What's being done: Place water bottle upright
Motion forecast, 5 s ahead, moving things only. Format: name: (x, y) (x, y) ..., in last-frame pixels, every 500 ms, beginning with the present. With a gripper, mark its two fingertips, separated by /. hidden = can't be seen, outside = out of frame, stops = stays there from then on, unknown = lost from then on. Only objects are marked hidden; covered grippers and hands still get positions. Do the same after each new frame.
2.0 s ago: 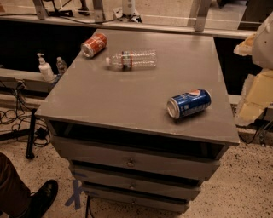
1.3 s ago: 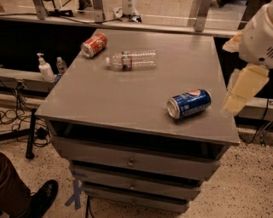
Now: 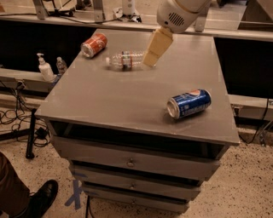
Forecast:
clear plastic water bottle: (133, 60) (133, 60) (133, 60) (133, 60) (133, 60) (133, 60) (134, 58) (133, 56) (135, 52) (135, 44) (135, 38)
robot gripper with yellow fingers: (145, 69)/(150, 37) (138, 69)/(144, 41) (132, 69)/(139, 43) (126, 69)/(133, 45) (120, 69)/(127, 47) (120, 70)/(126, 50) (122, 69)/(125, 53) (124, 65)/(126, 53) (125, 58)/(127, 47) (123, 47)/(126, 37) (123, 38)/(127, 29)

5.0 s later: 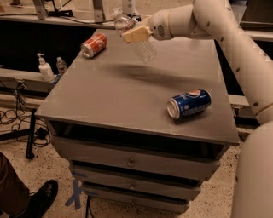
clear plastic water bottle: (135, 38) (136, 35) (137, 33) (149, 33) (165, 34) (175, 36) (184, 38) (188, 41) (190, 43) (192, 44) (193, 44)
robot gripper with yellow fingers: (123, 38)/(127, 29) (125, 34)/(129, 25) (126, 32)/(131, 23) (139, 32)/(144, 24) (156, 32)/(161, 25) (168, 33)/(173, 26) (177, 35)/(183, 29) (182, 37)/(189, 31) (185, 39)/(192, 33) (187, 40)/(194, 34) (188, 40)/(196, 35)

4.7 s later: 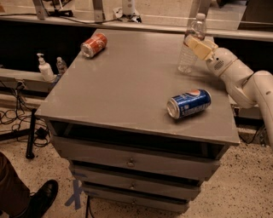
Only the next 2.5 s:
robot gripper with yellow fingers: (187, 40)/(195, 34) (189, 40)/(196, 35) (188, 44)/(200, 37) (187, 48)/(204, 38) (187, 49)/(207, 39) (188, 50)/(209, 39)

